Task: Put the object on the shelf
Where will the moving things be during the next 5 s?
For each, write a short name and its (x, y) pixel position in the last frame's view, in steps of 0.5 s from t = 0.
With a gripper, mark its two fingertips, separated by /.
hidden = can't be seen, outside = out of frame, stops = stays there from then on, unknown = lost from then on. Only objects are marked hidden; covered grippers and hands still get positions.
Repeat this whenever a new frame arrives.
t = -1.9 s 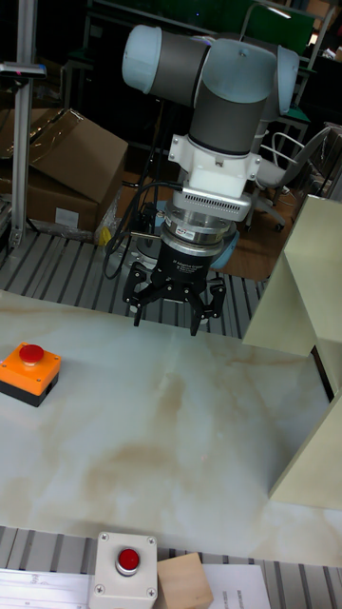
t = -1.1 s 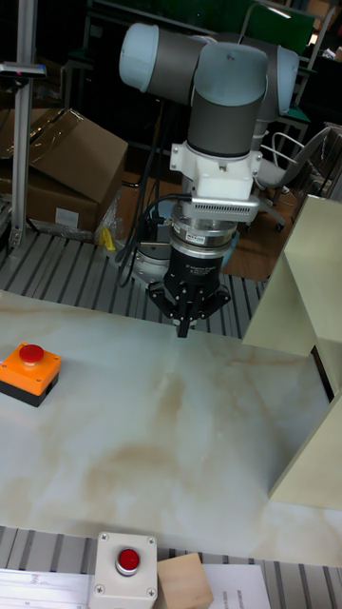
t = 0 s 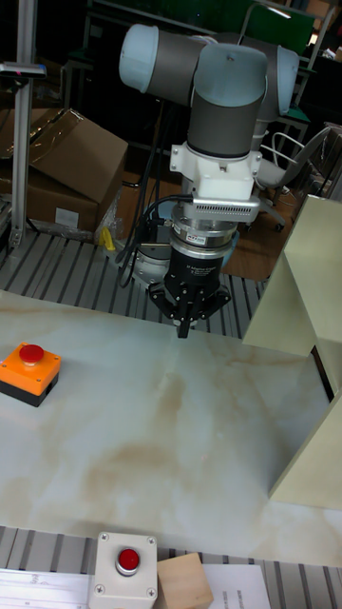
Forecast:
black two-finger gripper: (180, 337)/(185, 337) (177, 336)/(187, 337) (165, 336)/(187, 336) (165, 336)/(185, 336) (162, 338)/(188, 336) (149, 340)/(188, 334) (130, 340)/(171, 329) (112, 342)/(151, 329) (92, 344)/(133, 328) (73, 346)/(115, 326) (46, 354)/(88, 332)

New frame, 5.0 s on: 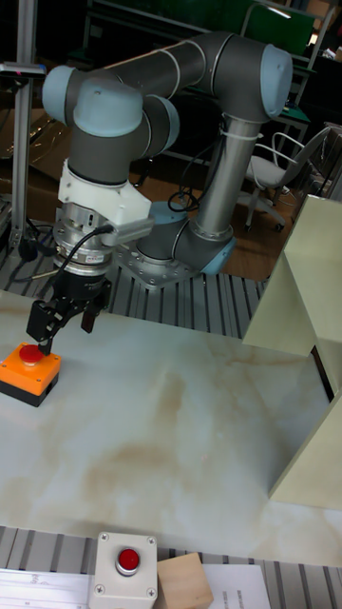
black two-finger gripper: (46, 354)/(88, 332) (37, 359)/(77, 336) (27, 364)/(67, 340) (20, 368)/(59, 344) (16, 370)/(53, 343) (12, 371)/(49, 342) (13, 369)/(50, 340) (14, 374)/(50, 346) (14, 378)/(50, 350) (15, 383)/(49, 356) (15, 381)/(48, 354)

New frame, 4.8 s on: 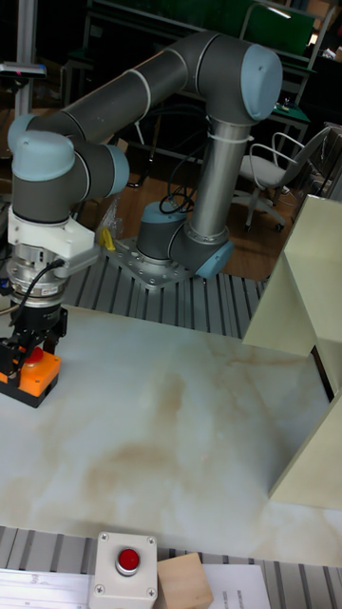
orange and black push-button box: (29, 377) (30, 366) (44, 347) (61, 327) (88, 302) (110, 281) (118, 270) (132, 258) (154, 243) (176, 234) (225, 239)
black two-finger gripper: (15, 386)/(48, 359) (15, 372)/(48, 346) (26, 351)/(64, 329) (41, 328)/(83, 311) (67, 302)/(111, 287) (89, 281)/(134, 268) (98, 269)/(141, 257) (112, 257)/(156, 246) (134, 240)/(177, 232) (157, 231)/(200, 224) (205, 235)/(250, 228)

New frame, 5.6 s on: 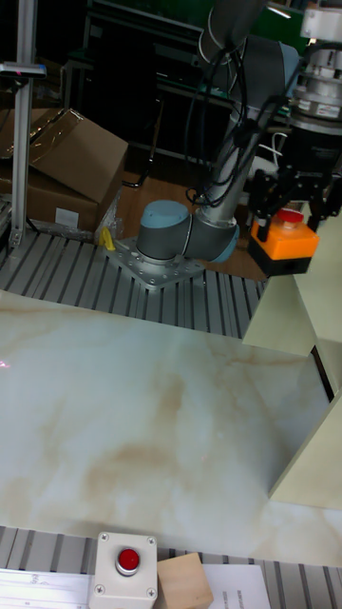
orange and black push-button box: (284, 245) (303, 255) (327, 268) (332, 275) (339, 285) (337, 289) (335, 295) (336, 296) (339, 295) (339, 296) (338, 298)
black two-finger gripper: (262, 240)/(310, 234) (282, 250)/(324, 244) (307, 262)/(340, 257) (313, 269)/(340, 264) (321, 278)/(340, 274) (320, 283)/(340, 278) (318, 289)/(340, 284) (319, 290)/(340, 285) (323, 290)/(340, 283) (322, 291)/(340, 284) (324, 283)/(340, 276)

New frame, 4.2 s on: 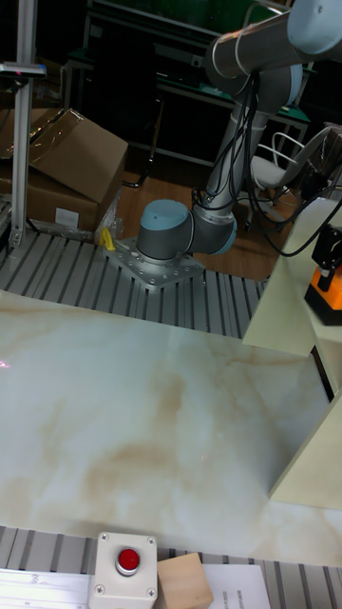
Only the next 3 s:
black two-finger gripper: (323, 290)/(340, 283) (322, 291)/(340, 284) (327, 275)/(340, 267) (334, 253)/(340, 246) (337, 239)/(340, 234) (337, 229)/(340, 227) (305, 233)/(310, 232)

